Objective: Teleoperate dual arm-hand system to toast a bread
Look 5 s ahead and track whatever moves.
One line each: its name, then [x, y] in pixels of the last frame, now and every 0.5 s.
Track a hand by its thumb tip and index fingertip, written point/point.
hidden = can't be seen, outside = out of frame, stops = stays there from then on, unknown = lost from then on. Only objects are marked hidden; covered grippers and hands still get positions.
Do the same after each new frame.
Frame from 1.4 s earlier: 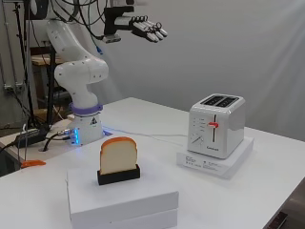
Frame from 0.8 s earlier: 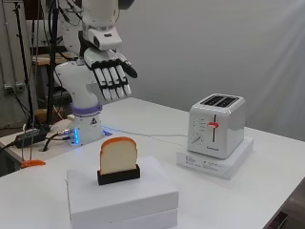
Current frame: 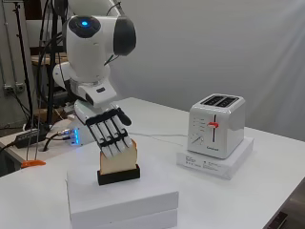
slice of bread: [119, 157] [152, 129] [185, 101] [223, 85] [228, 89] [228, 90] [227, 98] [226, 105] stops
five-fingered robot hand: [129, 124]/[131, 145] [158, 106]/[166, 115] [187, 89]/[201, 84] [220, 76]/[235, 79] [222, 79]/[239, 81] [221, 79]/[241, 82] [220, 83]/[245, 92] [220, 95]/[234, 116] [206, 127]/[212, 142] [214, 127]/[222, 139] [213, 124]/[218, 137]

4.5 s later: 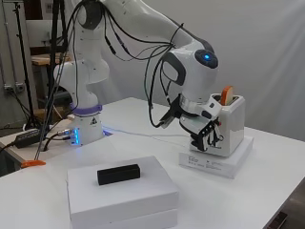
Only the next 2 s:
red toaster lever: [216, 124] [216, 125] [218, 128] [218, 132] [218, 139]
five-fingered robot hand: [214, 127]/[222, 139] [213, 124]/[218, 137] [215, 129]/[223, 142] [222, 123]/[230, 135] [235, 100]/[240, 112]

